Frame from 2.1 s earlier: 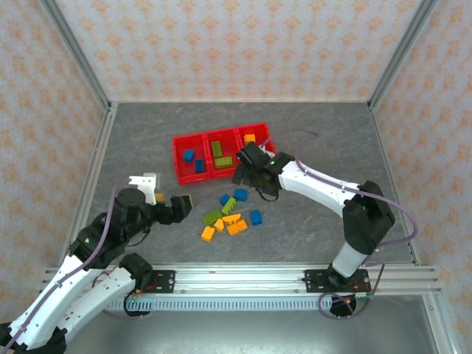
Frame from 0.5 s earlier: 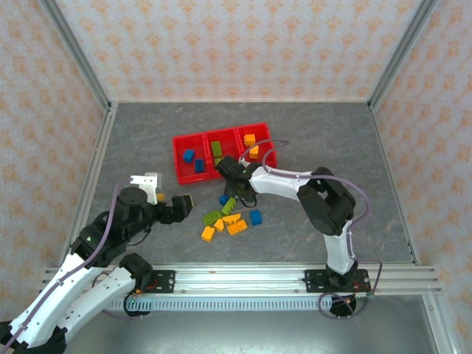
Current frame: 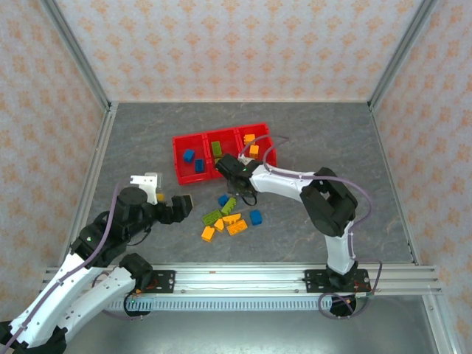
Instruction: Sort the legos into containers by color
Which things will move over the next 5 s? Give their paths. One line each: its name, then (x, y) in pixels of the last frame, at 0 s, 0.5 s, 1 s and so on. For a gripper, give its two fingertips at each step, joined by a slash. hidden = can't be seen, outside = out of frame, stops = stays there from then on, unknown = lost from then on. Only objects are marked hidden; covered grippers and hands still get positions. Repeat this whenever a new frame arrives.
blue lego brick: hidden hidden hidden (187, 157) (189, 169) stops
blue lego brick: (255, 217) (255, 217) (255, 217) (255, 217) (255, 217) (255, 217) (255, 217) (255, 217) (255, 217) (254, 212) (251, 202)
robot's right gripper: (236, 187)/(246, 188) (208, 140)/(218, 142) (186, 141)/(196, 140) (179, 148)/(192, 148) (176, 151)/(193, 150) (178, 138)/(205, 140) (224, 171)/(251, 172) (256, 209)/(279, 208) (253, 218)/(272, 217) (255, 219)/(265, 217) (240, 188)/(248, 187)

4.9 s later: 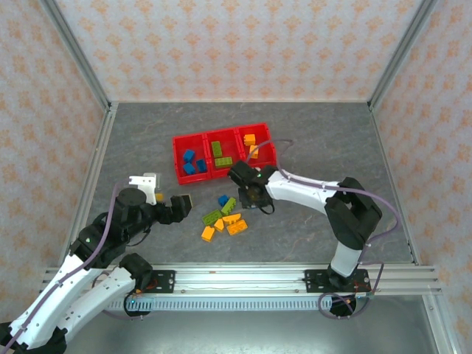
blue lego brick: (251, 202) hidden hidden (196, 154) stops
robot's right gripper: (249, 202)/(257, 201) (197, 144)/(205, 144) (188, 155)/(195, 154) (175, 144)/(197, 143) (174, 125)/(201, 124) (211, 166)/(236, 161) (216, 196)/(235, 188) (211, 197)/(228, 189) (215, 198)/(228, 191) (218, 203)/(228, 197) (218, 199)/(225, 195)

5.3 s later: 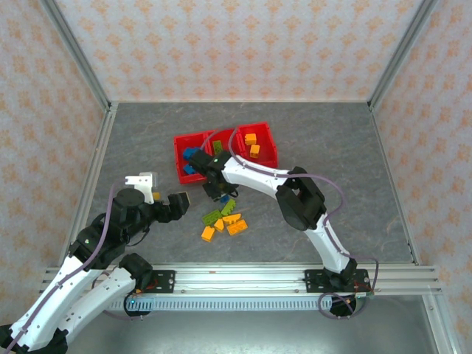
blue lego brick: (223, 198) hidden hidden hidden (190, 161) stops
robot's left gripper: (160, 194)/(185, 194) (159, 194)/(184, 193) (158, 194)/(183, 193) (157, 193)/(182, 193) (157, 193)/(182, 192) (161, 194)/(187, 193) (179, 203)/(204, 206) stops
robot's right gripper: (218, 196)/(225, 192) (192, 160)/(199, 157) (188, 137)/(194, 136) (183, 147)/(193, 146) (179, 141)/(197, 138) (188, 135)/(215, 131) (223, 185)/(248, 184) (223, 195)/(245, 195) (225, 199)/(240, 200) (228, 203)/(240, 204) (231, 202)/(239, 203)

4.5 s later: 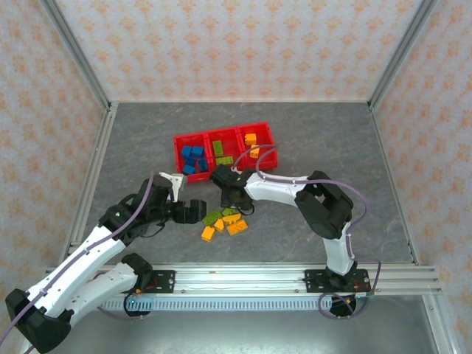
green lego brick: (229, 209) (232, 210) (223, 194) (218, 176) (216, 134) (218, 148) hidden hidden (229, 148) stops
robot's left gripper: (180, 204)/(204, 207) (180, 204)/(204, 207) (180, 204)/(204, 207) (180, 203)/(204, 207) (179, 203)/(204, 206) (179, 203)/(204, 206) (178, 202)/(202, 205) (177, 202)/(202, 205) (178, 194)/(202, 197) (175, 193)/(199, 196) (174, 192)/(199, 195)
robot's right gripper: (228, 203)/(240, 204) (231, 202)/(239, 203) (225, 186)/(230, 187) (220, 166)/(225, 166) (218, 119)/(223, 119) (223, 128)/(227, 127) (221, 135)/(230, 130) (214, 126)/(239, 119) (236, 140)/(264, 135) (256, 215)/(267, 189) (254, 234)/(257, 208)

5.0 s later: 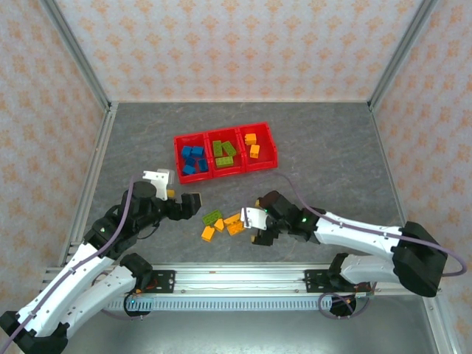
large orange lego brick: (237, 227) (237, 227) (237, 227) (234, 229) (239, 232) (238, 202) hidden hidden hidden hidden (260, 150)
robot's right gripper: (254, 234)/(257, 208) (247, 237)/(248, 215) (240, 232)/(241, 217) (239, 233)/(239, 222) (245, 233)/(246, 226) (244, 204)/(247, 197) (253, 151)/(258, 147) (255, 138)/(260, 136) (262, 140)/(268, 139) (256, 143)/(269, 139) (248, 137)/(272, 132)

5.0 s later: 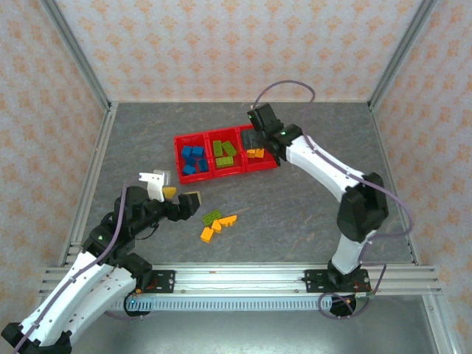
curved orange lego brick: (228, 220) (228, 220) (228, 220) (228, 220) (228, 220) (228, 220) (228, 220) (228, 222) (237, 188) (247, 154) (256, 120)
robot's left gripper: (176, 189)/(199, 193) (180, 191)/(202, 195) (184, 195)/(207, 199) (185, 196)/(208, 200) (183, 195)/(206, 199) stops
robot's right gripper: (248, 138)/(272, 132) (266, 144)/(295, 136) (257, 168)/(278, 156) (247, 209)/(261, 184) (244, 228)/(248, 202) (233, 224)/(234, 199) (232, 229)/(230, 215) (232, 227)/(231, 222) (249, 216)/(249, 211) (267, 148)/(270, 145) (254, 128)/(258, 126)

